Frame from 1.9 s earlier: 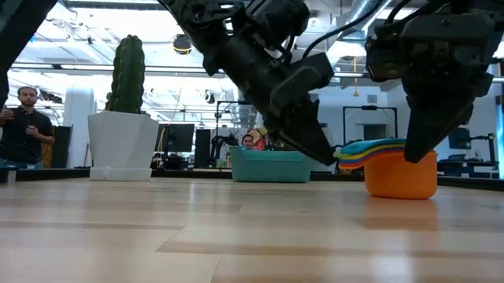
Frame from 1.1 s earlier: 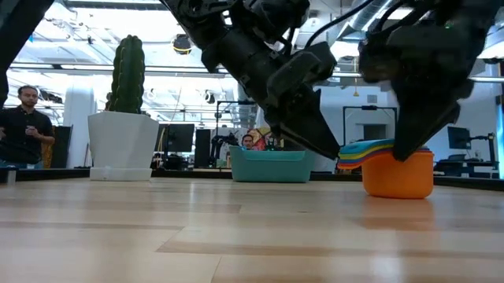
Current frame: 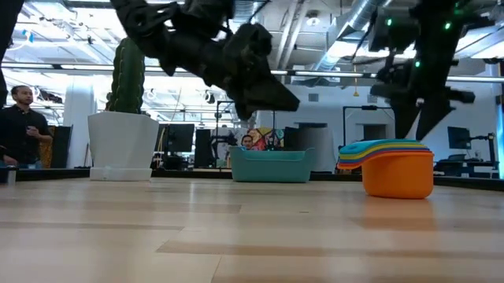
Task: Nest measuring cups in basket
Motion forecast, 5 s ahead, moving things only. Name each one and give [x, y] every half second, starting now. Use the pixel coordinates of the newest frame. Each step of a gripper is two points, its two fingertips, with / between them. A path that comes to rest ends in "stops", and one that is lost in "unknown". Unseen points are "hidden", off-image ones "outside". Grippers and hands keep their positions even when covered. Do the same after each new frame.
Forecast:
small purple measuring cup: hidden hidden hidden hidden hidden hidden hidden [362, 116] [346, 91] [331, 67] [325, 55]
robot's left gripper: [298, 107]/[299, 104] [285, 113]/[285, 111] [284, 115]/[285, 113] [282, 119]/[283, 117] [280, 124]/[280, 122] [278, 125]/[279, 123] [286, 96]/[287, 94] [292, 83]/[295, 78] [296, 75]/[299, 70] [302, 60]/[305, 55] [310, 61]/[315, 54]
robot's right gripper: [400, 140]/[419, 140] [407, 167]/[424, 169] [408, 165]/[420, 167] [406, 179]/[419, 181] [408, 175]/[409, 175] [395, 155]/[395, 155] [382, 128]/[382, 128] [373, 109]/[373, 109] [357, 77]/[357, 77] [347, 60]/[347, 60] [339, 50]/[339, 51]

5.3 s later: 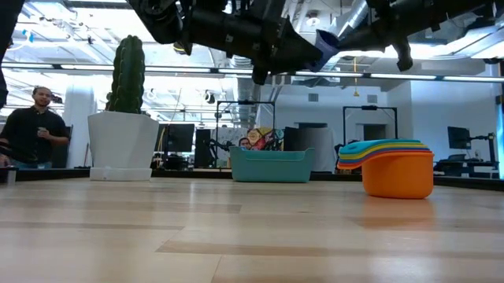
small purple measuring cup: [323, 50] [322, 53] [328, 44] [336, 41] [346, 48] [356, 55] [361, 68] [363, 89] [376, 101] [374, 119] [376, 128]
robot's left gripper: [318, 63]/[322, 57] [320, 58]/[320, 58] [325, 49]/[325, 49] [326, 39]/[326, 38] [329, 5]/[329, 5] [357, 22]/[357, 22] [353, 54]/[353, 54] [344, 82]/[344, 82] [348, 102]/[348, 102] [361, 110]/[361, 110] [360, 114]/[361, 110]
robot's right gripper: [339, 44]/[339, 45] [339, 46]/[339, 46] [341, 35]/[345, 41] [356, 16]/[360, 22] [361, 6]/[364, 13] outside outside outside outside outside outside

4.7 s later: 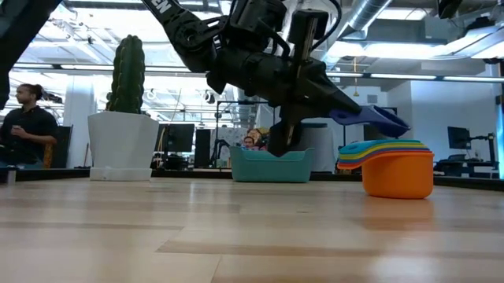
stack of colorful measuring cups: [392, 167] [392, 167] [392, 167] [392, 167] [392, 167] [392, 167] [382, 167] stops
small purple measuring cup: [375, 119] [376, 134] [376, 140] [376, 146] [376, 146] [376, 146] [368, 147] stops
robot's left gripper: [361, 111]/[361, 111] [357, 120]/[360, 110] [351, 121]/[355, 106] [329, 109]/[333, 100] [312, 129]/[318, 126] [323, 158]/[329, 155] [327, 156]/[333, 152] [309, 133]/[315, 129] [285, 117]/[296, 114] [312, 82]/[343, 56] [327, 130]/[371, 119]
robot's right gripper: outside outside outside [428, 22]/[422, 37] [459, 154]/[460, 161] [383, 151]/[387, 156] [376, 140]/[379, 145] [422, 121]/[424, 128] [436, 92]/[446, 108] [420, 41]/[432, 65] [422, 51]/[433, 71]

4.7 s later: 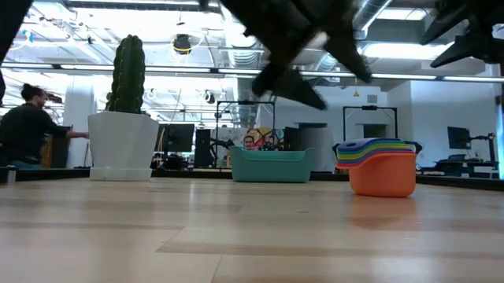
stack of colorful measuring cups: [380, 167] [380, 167] [380, 167] [379, 167] [377, 167] [372, 166] [366, 163] [359, 159] [345, 159] [340, 160] [344, 159]
small purple measuring cup: [368, 146] [367, 146] [367, 146] [364, 146] [362, 146] [358, 146] [357, 144] [359, 143] [355, 148] [352, 148] [358, 147]
robot's left gripper: [327, 105]/[367, 82] [329, 137]/[374, 127] [332, 156]/[380, 151] [333, 165]/[379, 159] [337, 166]/[371, 161] [344, 167]/[359, 164] [340, 165]/[354, 163] [339, 152]/[349, 149] [331, 158]/[339, 155] stops
robot's right gripper: [420, 45]/[432, 67] [423, 50]/[434, 71] [428, 49]/[438, 72] [429, 49]/[439, 72] [429, 49]/[440, 72] [430, 49]/[440, 72] [430, 49]/[440, 72] [430, 49]/[440, 72] [436, 51]/[445, 74] [409, 89]/[420, 113] [383, 136]/[396, 152]

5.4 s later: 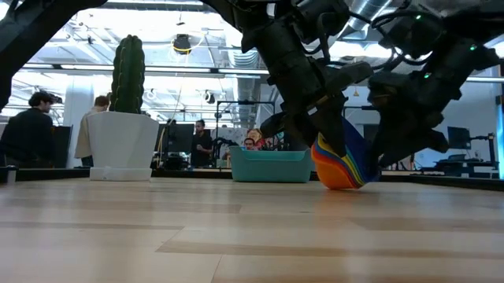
stack of colorful measuring cups: [344, 159] [353, 158] [373, 149] [401, 156] [405, 161] [403, 165] [401, 168] stops
small purple measuring cup: [358, 147] [363, 143] [380, 132] [406, 135] [407, 138] [401, 141] [395, 144] [394, 145] [394, 145] [397, 145] [401, 145]
robot's left gripper: [335, 158]/[344, 155] [354, 151]/[363, 145] [381, 132]/[389, 124] [407, 141]/[413, 132] [397, 157]/[413, 140] [376, 169]/[413, 130] [337, 144]/[361, 118] [324, 154]/[332, 149] [356, 163]/[357, 163] [373, 155]/[373, 155] [380, 150]/[380, 150]
robot's right gripper: [370, 156]/[380, 166] [362, 148]/[367, 155] [377, 132]/[381, 139] [407, 131]/[409, 139] [405, 139]/[408, 146] [402, 133]/[404, 140] [452, 125]/[456, 131] [474, 156]/[485, 162] [454, 180]/[468, 187] [441, 173]/[450, 179] [426, 170]/[430, 175]

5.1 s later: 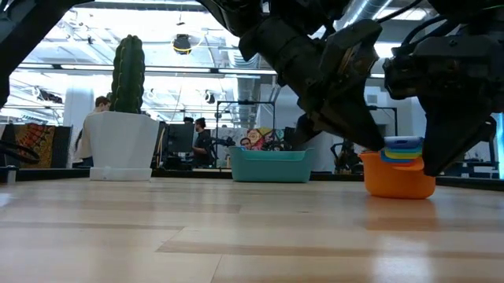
small purple measuring cup: [402, 145] [406, 145] [399, 145] [392, 145] stops
robot's left gripper: [384, 146]/[384, 146] [377, 147]/[377, 147] [366, 154]/[366, 154] [366, 154]/[366, 154] [364, 152]/[364, 152] [331, 122]/[331, 122] [296, 103]/[296, 103] [229, 90]/[229, 90] [174, 71]/[174, 69] [171, 76]/[166, 69] [175, 81]/[168, 72]
robot's right gripper: [427, 170]/[430, 175] [430, 166]/[434, 171] [421, 159]/[425, 164] [411, 156]/[415, 162] [415, 150]/[419, 156] [424, 113]/[433, 126] [421, 109]/[444, 131] [417, 93]/[458, 116] [360, 83]/[408, 97] [356, 103]/[403, 109] [362, 112]/[424, 116]

